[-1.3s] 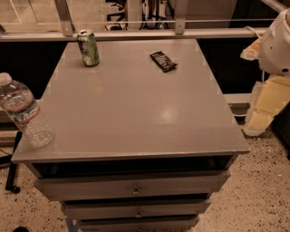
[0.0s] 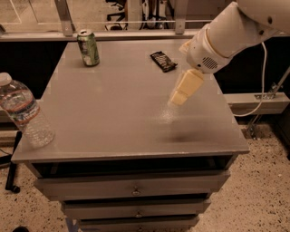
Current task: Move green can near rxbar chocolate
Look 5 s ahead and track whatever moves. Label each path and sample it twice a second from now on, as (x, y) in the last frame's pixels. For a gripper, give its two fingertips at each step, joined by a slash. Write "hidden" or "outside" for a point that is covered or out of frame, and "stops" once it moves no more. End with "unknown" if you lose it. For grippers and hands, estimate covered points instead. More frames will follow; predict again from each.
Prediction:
green can: (88, 48) (88, 48) (88, 48) (88, 48) (88, 48) (88, 48) (88, 48) (92, 47) (107, 40) (142, 44) (177, 48)
robot gripper with yellow fingers: (172, 104)/(180, 49) (156, 91)/(169, 37) (140, 77)/(159, 25) (115, 59)/(139, 18) (92, 53)/(118, 21) (78, 55)/(102, 26) (70, 55)/(93, 29) (80, 49)/(91, 35) (97, 40)/(103, 31) (131, 45)/(137, 35) (166, 49)/(171, 39)

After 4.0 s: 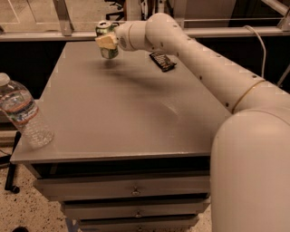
green can: (107, 40) (142, 44) (177, 48) (202, 51) (205, 47) (197, 44) (192, 44) (190, 47) (191, 49) (191, 52) (190, 53)
robot gripper with yellow fingers: (97, 40)/(103, 31) (131, 45)/(137, 35) (166, 49)/(171, 39) (192, 51)/(197, 41) (195, 47)/(200, 38) (188, 45)/(193, 35) (183, 46)/(188, 35) (181, 48)/(186, 38) (182, 50)/(187, 40) (175, 58)/(189, 37) (179, 63)/(198, 38)

